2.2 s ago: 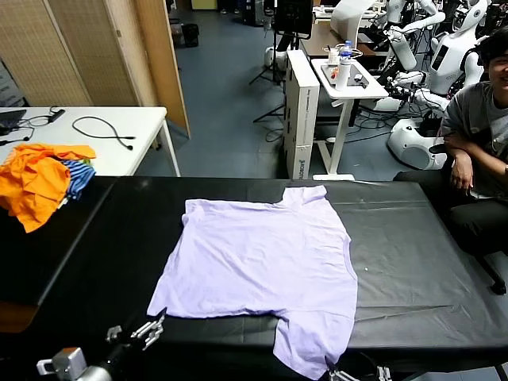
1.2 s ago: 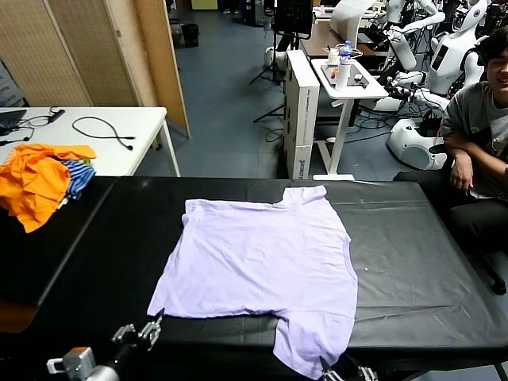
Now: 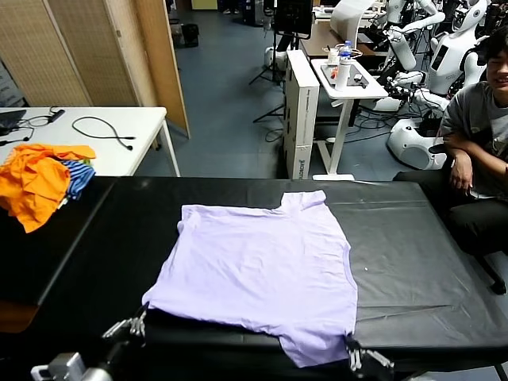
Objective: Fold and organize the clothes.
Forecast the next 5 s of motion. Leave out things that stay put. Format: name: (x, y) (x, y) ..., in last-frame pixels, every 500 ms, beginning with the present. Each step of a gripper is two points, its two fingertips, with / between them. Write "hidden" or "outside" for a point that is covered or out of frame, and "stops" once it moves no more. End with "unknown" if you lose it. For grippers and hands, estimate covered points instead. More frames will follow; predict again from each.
lavender T-shirt: (264, 271) (263, 255) (261, 246) (261, 245) (261, 245) (261, 245) (261, 246) (262, 254) (257, 266) (257, 272) (257, 275)
robot's left gripper: (150, 299)/(153, 299) (162, 267)/(165, 266) (160, 260)/(163, 260) (164, 255)/(167, 255) (149, 266)/(179, 265) (149, 277)/(179, 274) (162, 276)/(168, 275) (156, 285)/(159, 285) (146, 310)/(149, 310) (121, 325)/(152, 322) (130, 279)/(163, 275)
robot's right gripper: (341, 290)/(338, 290) (331, 247)/(328, 247) (334, 239)/(332, 239) (338, 249)/(333, 250) (361, 267)/(329, 271) (359, 277)/(332, 280) (348, 284)/(345, 285) (354, 303)/(351, 303) (356, 316)/(353, 317) (373, 308)/(339, 317) (370, 237)/(338, 241)

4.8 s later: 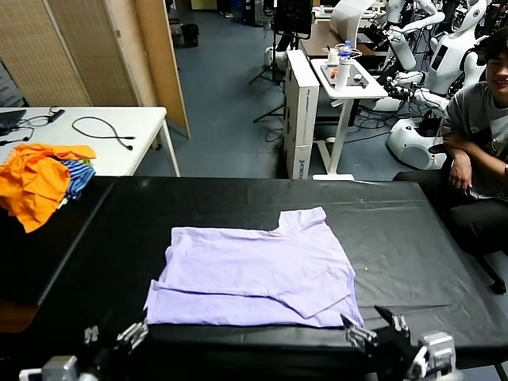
lavender T-shirt: (257, 275) (257, 275) (257, 275) (257, 275) (257, 275) (257, 274) (257, 272) (256, 272) (255, 281) (255, 287) (256, 288)
robot's left gripper: (116, 309)/(152, 305) (141, 247)/(171, 244) (152, 221)/(178, 219) (158, 226)/(182, 224) (161, 229)/(183, 227) (175, 229)/(179, 229) (172, 226)/(174, 226) (162, 228)/(164, 228) (164, 247)/(167, 247) (160, 278)/(162, 278) (158, 295)/(162, 295)
robot's right gripper: (370, 269)/(336, 275) (368, 223)/(338, 226) (348, 213)/(321, 215) (343, 213)/(317, 215) (335, 215)/(314, 217) (324, 217)/(321, 217) (329, 213)/(326, 213) (340, 221)/(337, 221) (346, 250)/(344, 251) (346, 271)/(343, 272) (350, 272)/(341, 275)

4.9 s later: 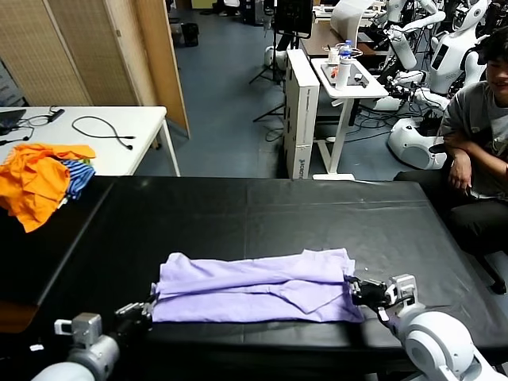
lavender T-shirt: (256, 288) (256, 289) (256, 290) (256, 291) (256, 289) (256, 288) (256, 288) (256, 288) (248, 288) (228, 287) (208, 285)
robot's left gripper: (160, 293)/(163, 293) (131, 291)/(164, 290) (135, 255)/(165, 253) (147, 259)/(175, 257) (164, 260)/(185, 259) (173, 262)/(176, 262) (163, 260)/(179, 259) (146, 275)/(176, 273) (152, 287)/(178, 284) (165, 283)/(168, 282) (101, 266)/(105, 266)
robot's right gripper: (348, 273)/(343, 274) (362, 255)/(331, 262) (363, 244)/(333, 245) (359, 249)/(330, 248) (354, 252)/(329, 251) (346, 250)/(343, 250) (353, 247)/(329, 246) (369, 249)/(338, 249) (370, 247)/(339, 248) (369, 244)/(337, 245) (361, 259)/(328, 261)

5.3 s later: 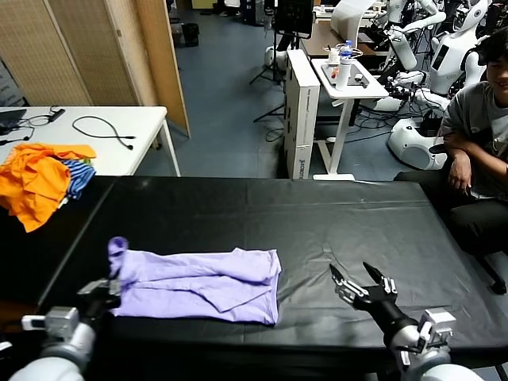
lavender T-shirt: (196, 284) (216, 284) (226, 285) (228, 286) (227, 287) (227, 287) (228, 287) (228, 287) (229, 287) (222, 285) (213, 284)
robot's left gripper: (114, 267)/(119, 268) (202, 262)/(206, 262) (240, 267)/(244, 267) (251, 273)/(256, 273) (243, 261)/(272, 262) (210, 261)/(240, 263) (200, 260)/(231, 261) (170, 262)/(197, 256) (161, 275)/(187, 267) (170, 284)/(196, 277) (183, 281)/(193, 278)
robot's right gripper: (363, 264)/(330, 266) (365, 277)/(331, 278) (364, 282)/(330, 283) (358, 281)/(324, 282) (326, 281)/(296, 289) (288, 276)/(259, 290) (294, 277)/(265, 291) (323, 260)/(291, 268) (341, 257)/(308, 262) stops

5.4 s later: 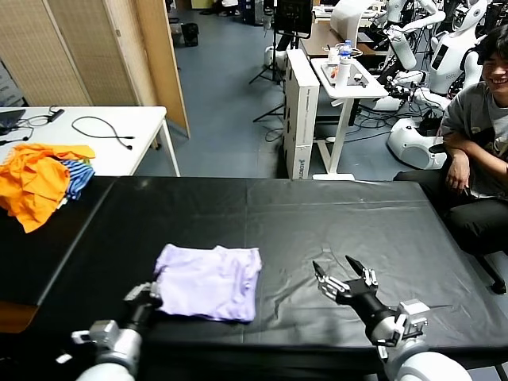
lavender T-shirt: (206, 283) (129, 268) (141, 267) (191, 282) (201, 286) (201, 286) (219, 284) (239, 281) (244, 280) stops
robot's left gripper: (171, 272)/(174, 271) (79, 244)/(84, 244) (136, 242)/(141, 242) (229, 268)/(236, 269) (210, 254)/(243, 265) (179, 246)/(215, 254) (169, 245)/(206, 251) (168, 248)/(204, 252) (157, 255)/(192, 256) (155, 275)/(190, 276) (151, 290)/(186, 290)
robot's right gripper: (344, 256)/(312, 262) (341, 260)/(309, 265) (344, 262)/(312, 267) (338, 267)/(307, 271) (301, 286)/(273, 290) (272, 289)/(246, 292) (253, 287)/(249, 288) (290, 278)/(285, 279) (322, 273)/(293, 281) (341, 272)/(308, 281) (356, 274)/(321, 283)

